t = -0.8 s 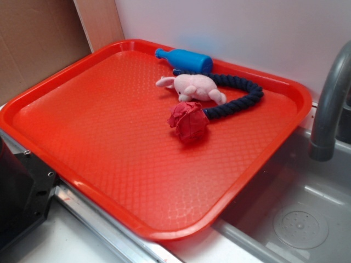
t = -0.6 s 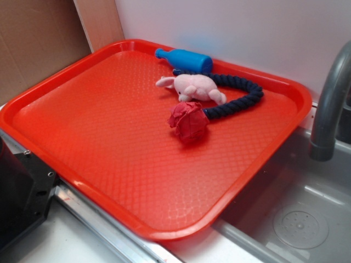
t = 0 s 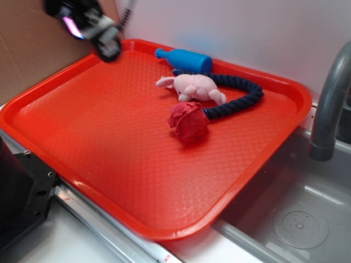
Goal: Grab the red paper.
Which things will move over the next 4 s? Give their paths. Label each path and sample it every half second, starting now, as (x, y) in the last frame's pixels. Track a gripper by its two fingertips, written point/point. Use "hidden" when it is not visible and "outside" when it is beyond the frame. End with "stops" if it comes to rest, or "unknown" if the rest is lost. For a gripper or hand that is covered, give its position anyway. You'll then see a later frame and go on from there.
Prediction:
crumpled red paper: (189, 122) (195, 121) (224, 118) (236, 117) (236, 117) (236, 117) (239, 114) (235, 108) (225, 99)
robot's right gripper: (86, 37)/(111, 52) (170, 89)/(193, 108) (182, 127)/(201, 150) (183, 130)/(191, 137) (170, 69)/(178, 78) (214, 92)/(219, 121) (226, 110)/(235, 142) (238, 111)/(250, 132) (231, 112)/(240, 125)

